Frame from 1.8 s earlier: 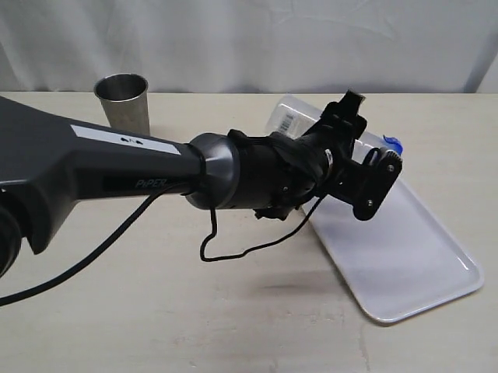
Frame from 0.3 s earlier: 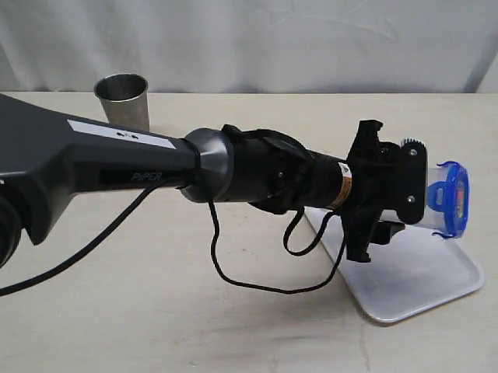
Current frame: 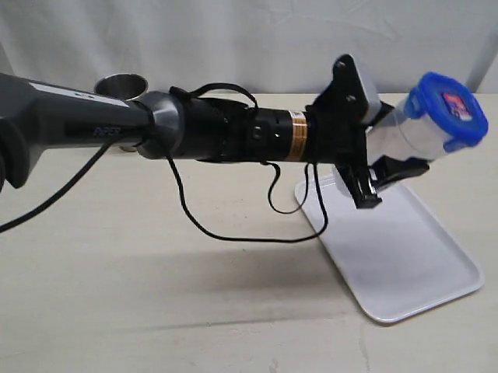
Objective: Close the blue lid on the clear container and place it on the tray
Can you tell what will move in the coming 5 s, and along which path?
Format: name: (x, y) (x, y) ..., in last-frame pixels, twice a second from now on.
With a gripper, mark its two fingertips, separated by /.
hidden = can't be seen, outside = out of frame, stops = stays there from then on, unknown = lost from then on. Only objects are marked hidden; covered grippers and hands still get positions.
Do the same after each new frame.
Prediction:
clear container with blue lid: (409, 135) (403, 117) (389, 158) (374, 158) (359, 159) (360, 163) (361, 168) stops
robot's left gripper: (410, 121)/(428, 171) (401, 99)/(428, 134) (385, 140)/(408, 177) (359, 144)/(378, 180) (356, 142)/(377, 177) (360, 156)/(382, 191) (356, 156)/(379, 190) (354, 155)/(378, 188) (354, 155)/(378, 188) (350, 158)/(375, 196) (334, 154)/(351, 196)
robot's right gripper: outside outside (495, 44)/outside (442, 118)/(445, 119) (422, 116)/(424, 117) (400, 135)/(402, 135) (402, 104)/(404, 105) (364, 122)/(366, 123) (375, 124)/(377, 125) stops

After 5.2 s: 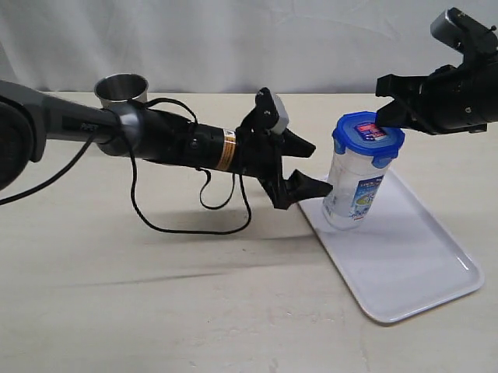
robot's left gripper: (315, 152)/(331, 190) (297, 153)/(297, 154) (242, 106)/(242, 106) (160, 67)/(160, 67) (87, 67)/(87, 67) outside outside outside outside outside outside
robot's right gripper: (375, 124)/(377, 125) (373, 109)/(376, 110) outside outside stops

